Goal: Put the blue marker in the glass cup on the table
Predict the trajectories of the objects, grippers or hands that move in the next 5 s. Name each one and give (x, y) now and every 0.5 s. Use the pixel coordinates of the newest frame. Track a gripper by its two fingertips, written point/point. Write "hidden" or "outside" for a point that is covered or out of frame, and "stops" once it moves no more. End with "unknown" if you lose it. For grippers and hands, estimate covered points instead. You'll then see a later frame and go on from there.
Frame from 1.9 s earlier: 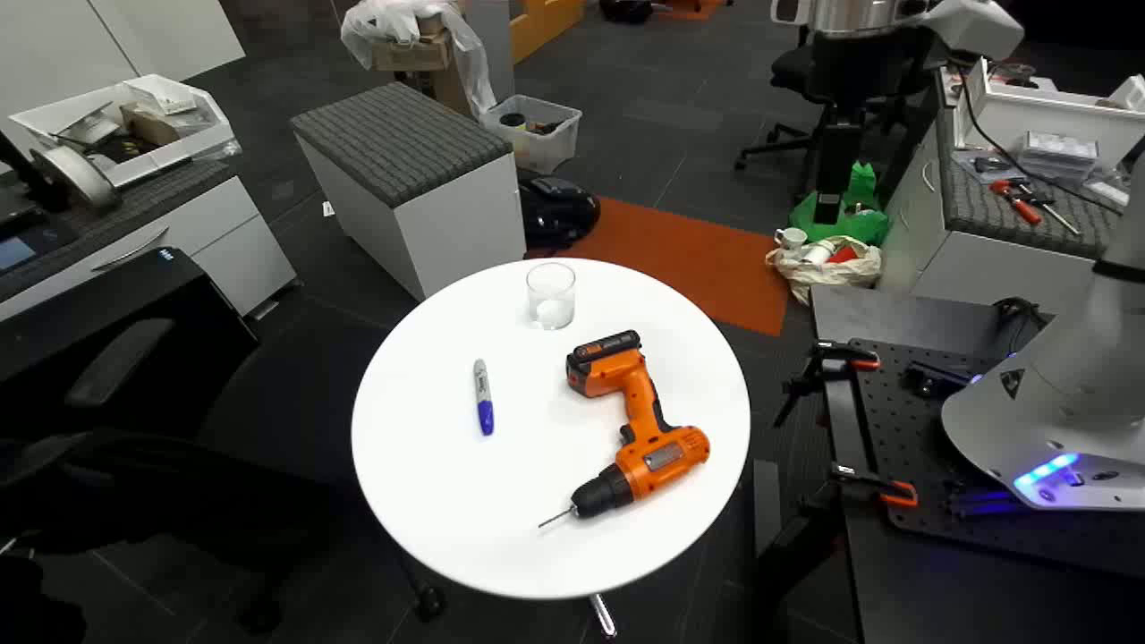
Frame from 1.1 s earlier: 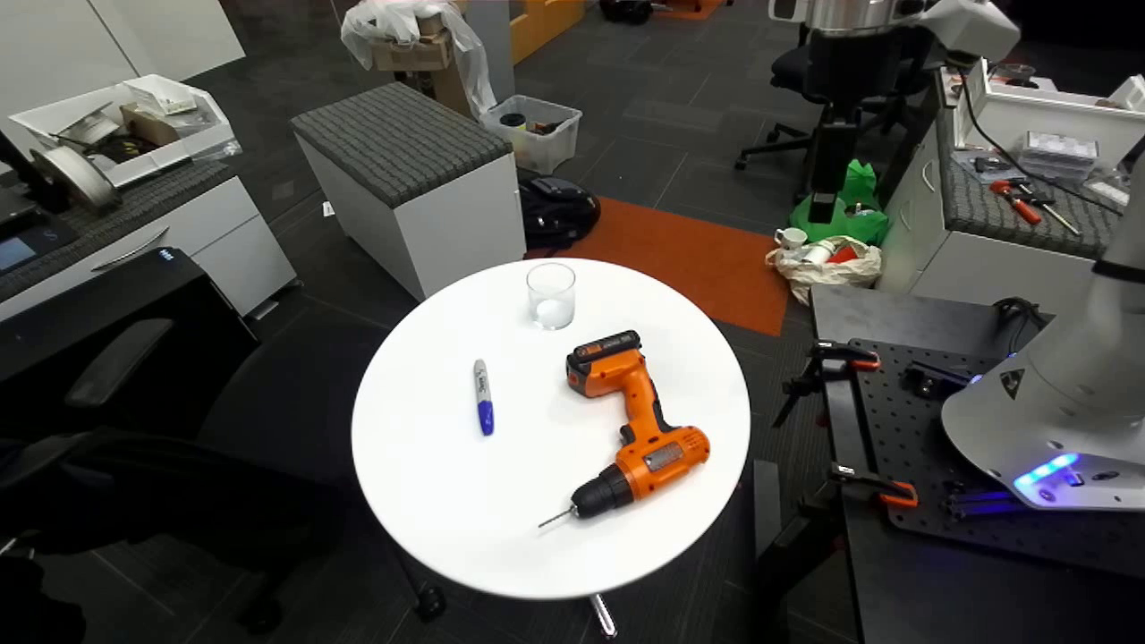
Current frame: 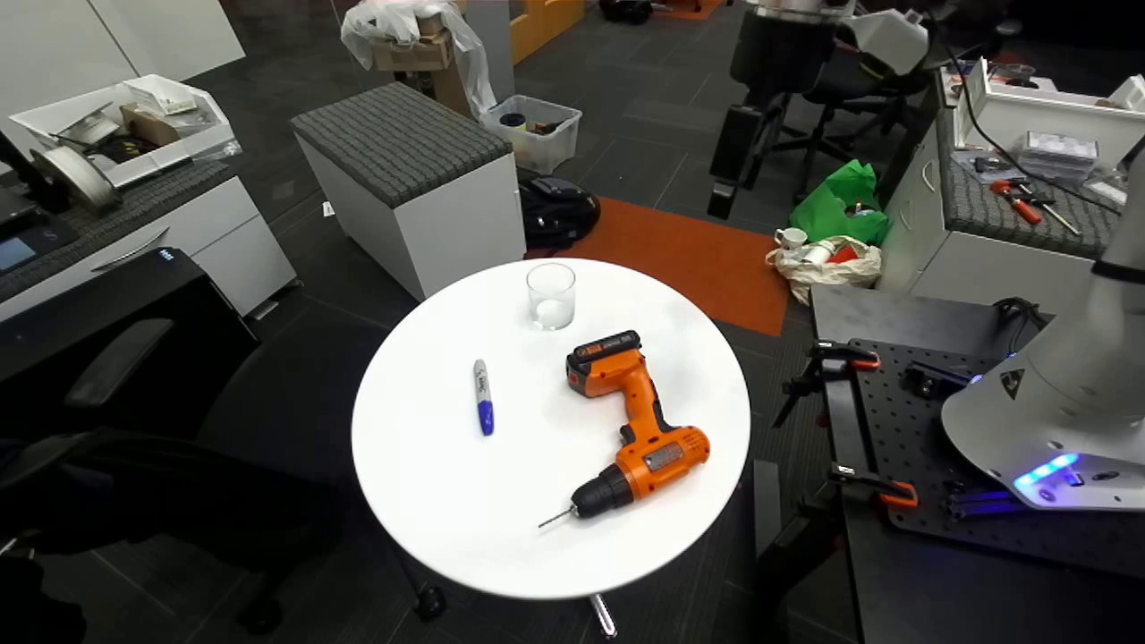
gripper: (737, 188)/(714, 214) (668, 199)/(621, 210) (615, 221)/(552, 223) (595, 243)/(532, 249) (596, 243)/(532, 248) (598, 243)/(535, 248) (574, 264)/(509, 270) (544, 295)/(476, 300) (524, 315)/(456, 319) (522, 324)/(457, 330) (515, 330)/(454, 338)

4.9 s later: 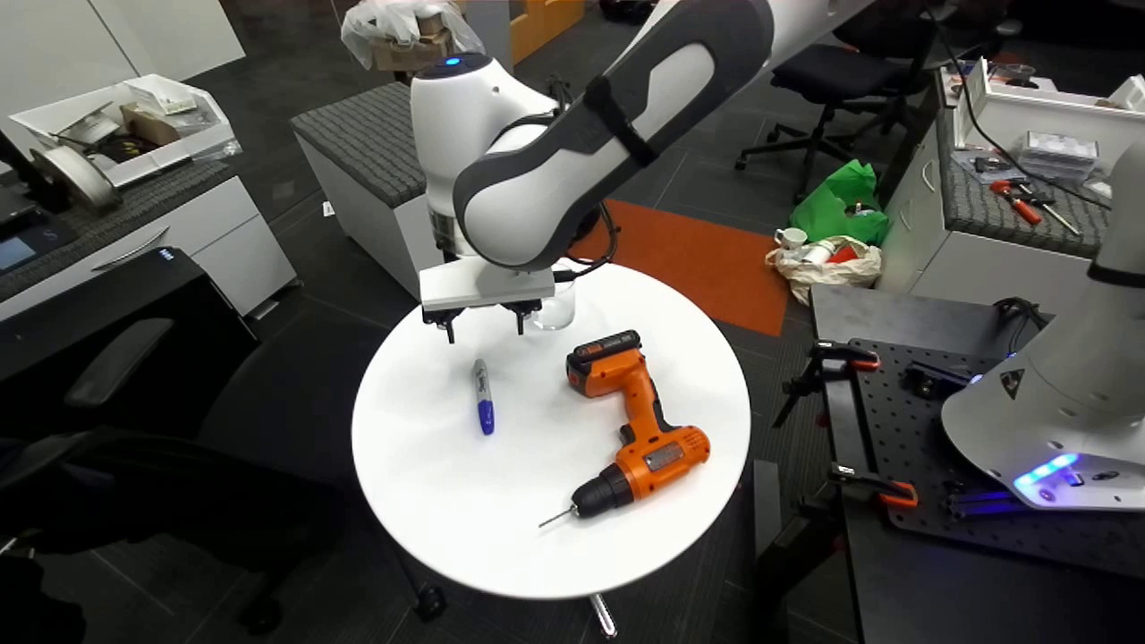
blue marker: (483, 397) (483, 397) (483, 397) (483, 397) (483, 397) (481, 397) (476, 394) (468, 382) (460, 370) (469, 344) (495, 304)
gripper: (516, 329)/(454, 337) (508, 340)/(447, 350) (505, 358)/(446, 367) (508, 373)/(451, 383) (503, 379)/(447, 389) (496, 387)/(440, 396) (481, 391)/(451, 395) (473, 390)/(459, 392) (462, 376)/(447, 377) (473, 337)/(458, 338) (503, 295)/(487, 297)

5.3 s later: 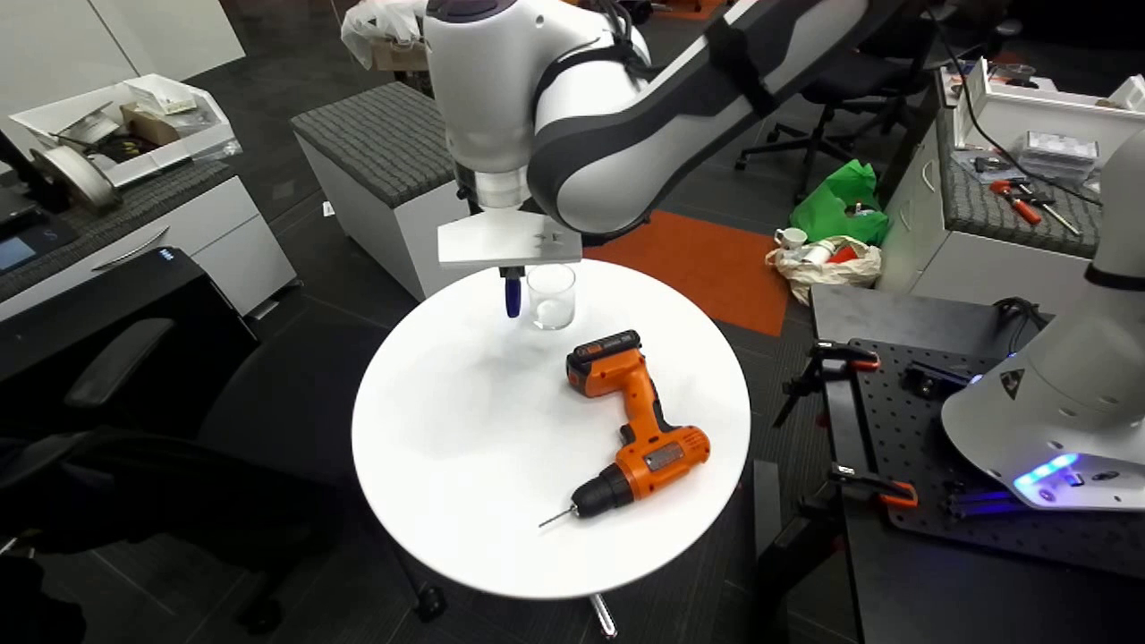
blue marker: (512, 279) (525, 248) (538, 216) hidden hidden hidden (564, 240) (555, 250) (550, 261) hidden hidden
gripper: (518, 270)/(503, 271) (536, 229)/(521, 229) (547, 202)/(532, 201) (559, 201)/(545, 200) (575, 212)/(562, 211) (583, 216)/(570, 215) (572, 215)/(560, 213) (560, 224)/(547, 223) (561, 231)/(548, 230) (561, 238)/(549, 238) (560, 242)/(547, 241)

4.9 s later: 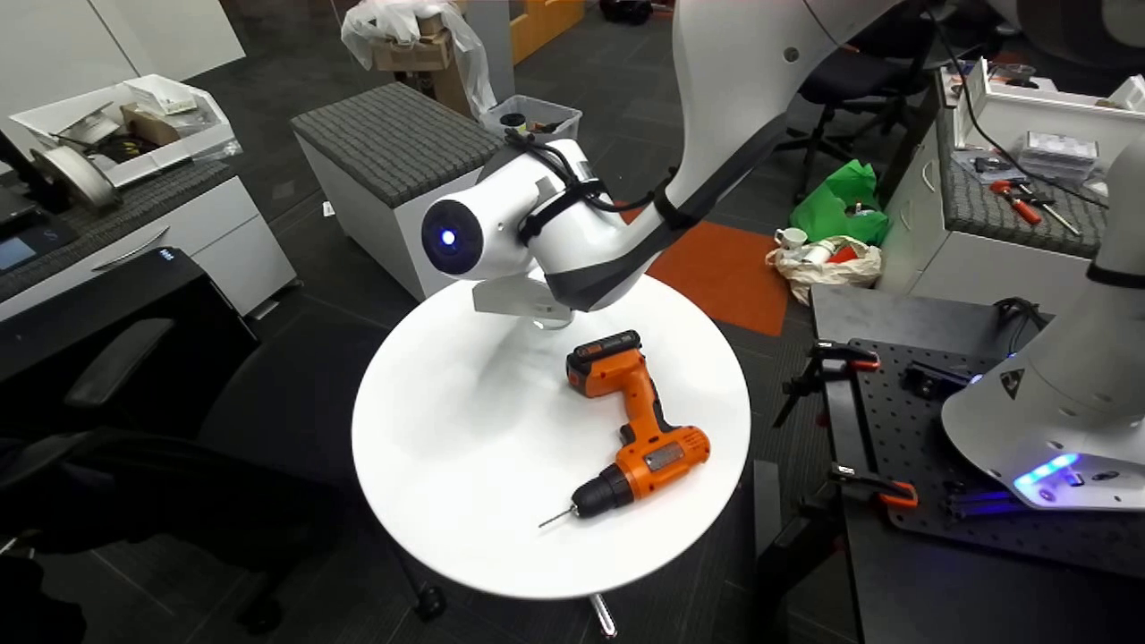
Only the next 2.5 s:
gripper: (560, 241)/(548, 241) (556, 245)/(543, 244) (553, 251)/(539, 251) (565, 253)/(523, 252) (559, 235)/(507, 231) (523, 221)/(460, 211)

